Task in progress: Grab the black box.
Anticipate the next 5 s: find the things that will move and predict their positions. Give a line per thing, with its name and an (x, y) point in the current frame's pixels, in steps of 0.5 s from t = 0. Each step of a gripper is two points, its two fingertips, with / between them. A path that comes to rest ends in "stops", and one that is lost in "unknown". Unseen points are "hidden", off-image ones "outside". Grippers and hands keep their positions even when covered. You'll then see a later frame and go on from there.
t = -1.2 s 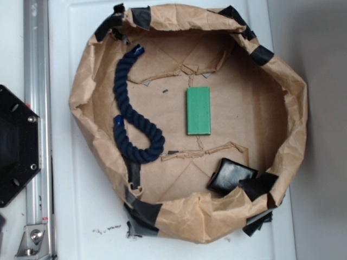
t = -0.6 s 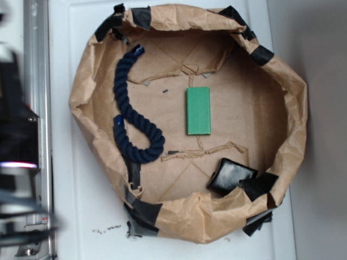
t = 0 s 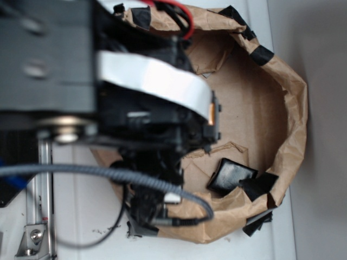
robot gripper: (163, 151)/(163, 73) (169, 130)/(171, 65) (173, 130)/(175, 66) (175, 135)/(177, 71) (205, 161)/(209, 100) (220, 184)/(225, 125) (217, 129)/(220, 70) (218, 164)/(221, 105) (225, 187)/(228, 133) (242, 192)/(245, 151) (223, 187)/(228, 149)

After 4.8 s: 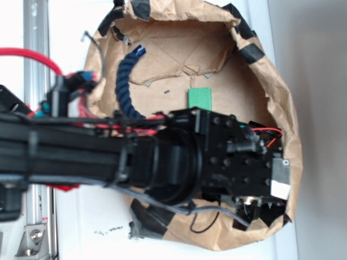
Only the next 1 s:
black box: hidden (201, 158) (177, 123)
robot gripper: (239, 192)/(242, 156) (200, 179)/(207, 140) (173, 144)/(179, 100)

